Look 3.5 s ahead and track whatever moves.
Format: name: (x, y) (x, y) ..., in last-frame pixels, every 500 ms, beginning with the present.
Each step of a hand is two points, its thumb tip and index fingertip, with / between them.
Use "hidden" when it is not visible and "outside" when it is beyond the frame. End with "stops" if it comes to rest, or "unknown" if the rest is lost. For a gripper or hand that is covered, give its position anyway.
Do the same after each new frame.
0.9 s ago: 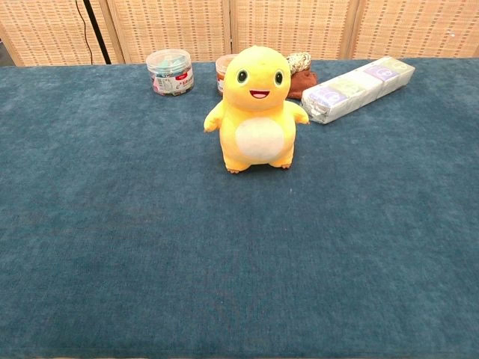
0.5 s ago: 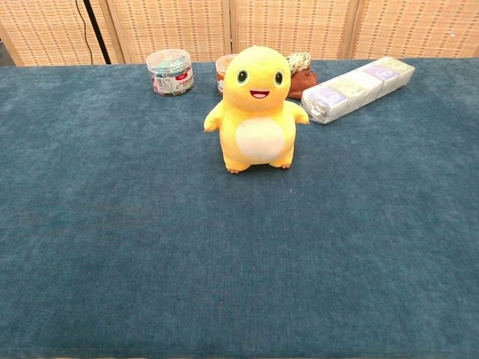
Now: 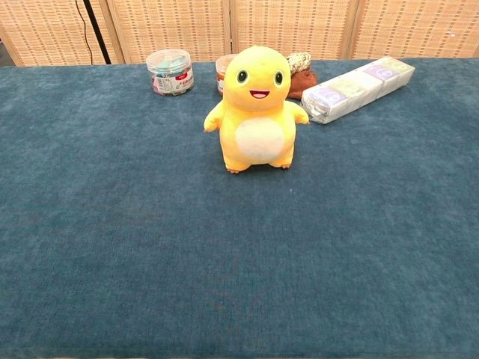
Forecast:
five-fingered robot hand: outside outside outside (265, 30)/(250, 0) (317, 62)/(301, 16) (335, 87)/(319, 42) (333, 102)/(316, 58) (348, 69)/(329, 25)

